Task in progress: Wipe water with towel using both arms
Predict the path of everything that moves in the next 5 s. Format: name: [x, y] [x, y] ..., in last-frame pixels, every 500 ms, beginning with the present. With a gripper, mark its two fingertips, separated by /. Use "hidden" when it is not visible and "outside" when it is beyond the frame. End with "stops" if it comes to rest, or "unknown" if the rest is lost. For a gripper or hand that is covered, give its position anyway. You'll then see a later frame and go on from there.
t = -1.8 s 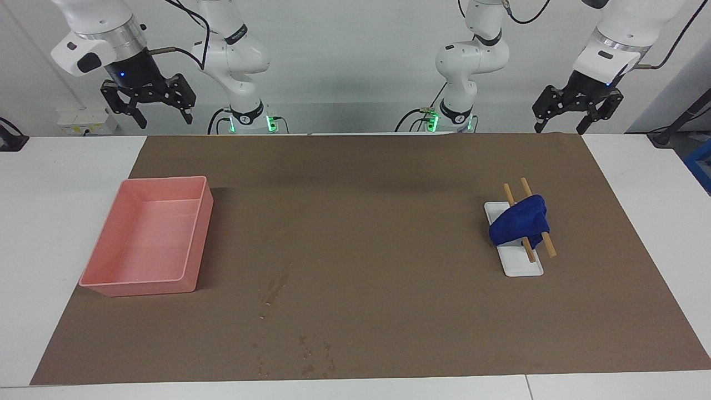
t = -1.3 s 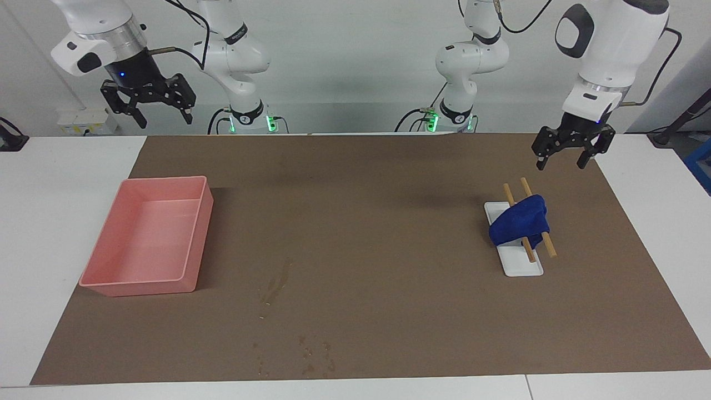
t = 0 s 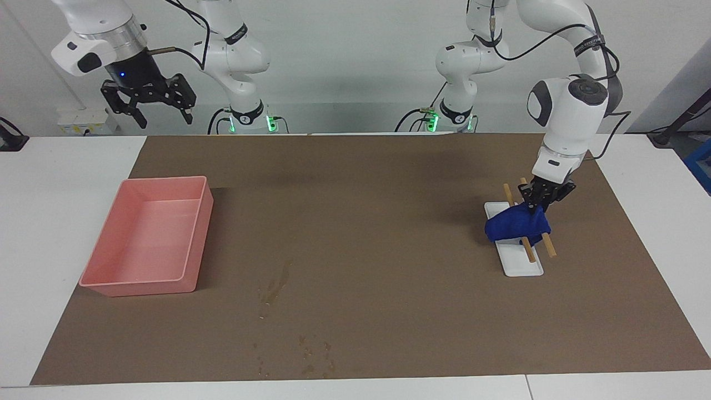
blue towel: [519, 222] [522, 217] [518, 194] [449, 168] [405, 159] [371, 149] [355, 142] [353, 141] [354, 141] [353, 141] [331, 152]
robot's left gripper: [533, 213]/[545, 211] [539, 209]/[544, 208] [533, 178]/[536, 176] [464, 159]/[464, 156] [414, 149]/[413, 145] [379, 136]/[379, 132] [362, 128]/[362, 125] [360, 125]/[360, 122] [360, 127]/[360, 124] [359, 128]/[359, 124] [357, 128]/[356, 116]
robot's right gripper: [146, 125]/[189, 122] [147, 125]/[190, 121] [156, 126]/[198, 120] [185, 128]/[226, 114] [261, 134]/[294, 115] [314, 141]/[341, 121] [332, 145]/[356, 125] [335, 154]/[358, 134] [343, 153]/[355, 142] [346, 151]/[351, 147] [323, 163]/[326, 160]

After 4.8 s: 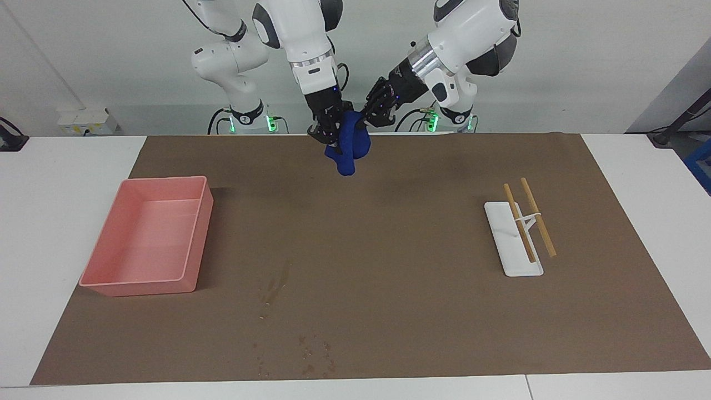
blue towel: [349, 142] [300, 172] [274, 208] [271, 244] [265, 269] [270, 283] [268, 294] [285, 294] [296, 289] [291, 279] [286, 271]
robot's left gripper: [357, 128]/[356, 122] [381, 140]/[379, 119] [445, 164]/[449, 149] [501, 173]/[528, 166] [528, 146]/[567, 144] [544, 141]/[584, 140] [536, 141]/[576, 140] [529, 132]/[566, 133] stops
robot's right gripper: [339, 154]/[342, 151] [286, 181]/[289, 178] [266, 219]/[270, 215] [258, 253]/[261, 250] [253, 278]/[257, 275] [259, 293]/[263, 289] [257, 305]/[260, 302] [277, 302]/[280, 298] [291, 295]/[295, 292] [283, 284]/[286, 281] [285, 266]/[289, 263]

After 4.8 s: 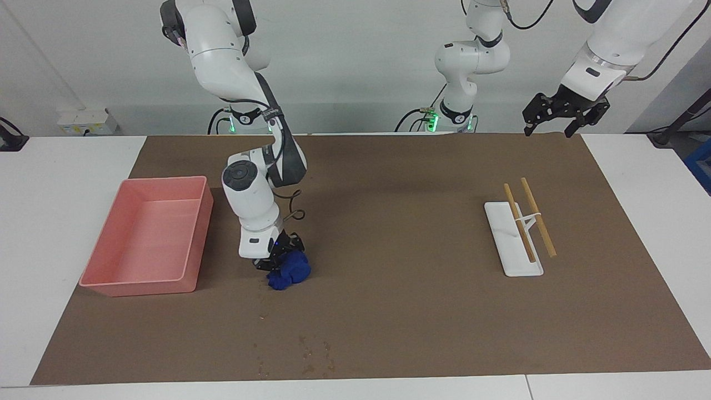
blue towel: [289, 269] [282, 274] [262, 289] [254, 302] [257, 305] [261, 298] [270, 285] [280, 272] [285, 261] [292, 252] [307, 237]
robot's right gripper: [283, 271]/[287, 269] [284, 269]/[287, 266] [246, 297]/[249, 294] [245, 306]/[248, 303] [248, 313]/[251, 310] [252, 306]/[256, 303] [267, 286]/[271, 284] [277, 274]/[281, 271] [282, 262]/[286, 260] [289, 252]/[293, 251] [304, 235]/[307, 233]

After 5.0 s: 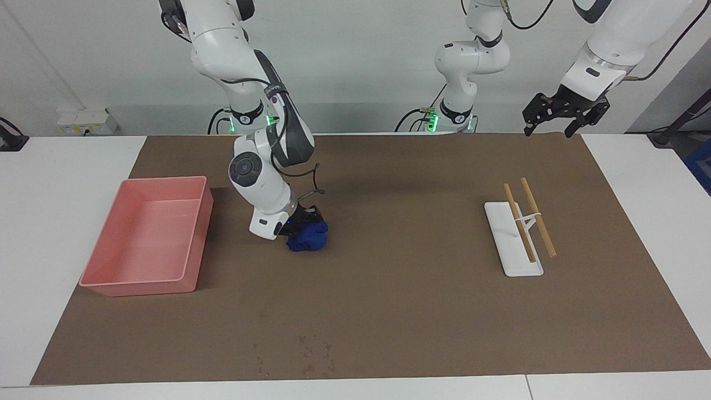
blue towel: [308, 236] [296, 237] [249, 223] [190, 208] [146, 213] [148, 233] [155, 234] [166, 253] stops
robot's right gripper: [304, 234]/[308, 232] [288, 236]/[292, 234] [248, 227]/[253, 225] [177, 204]/[182, 201] [134, 215]/[139, 211] [136, 235]/[141, 233] [145, 236]/[150, 233] [133, 241]/[161, 224] [151, 220]/[186, 203] [172, 179]/[211, 166] [173, 148]/[214, 138]

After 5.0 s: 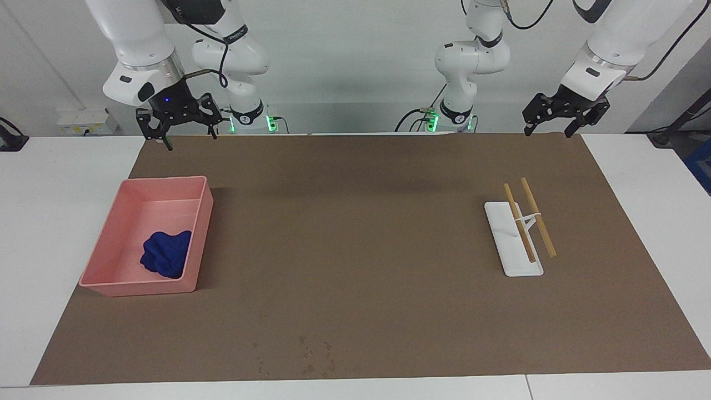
robot's right gripper: [172, 147]/[213, 137] [175, 150]/[216, 141] [180, 163]/[220, 154] [167, 160]/[208, 153] [151, 160]/[193, 154] [150, 159]/[191, 153] [143, 158]/[185, 153] [147, 159]/[189, 153] [151, 158]/[193, 152] [149, 151]/[192, 145] [151, 151]/[193, 145]

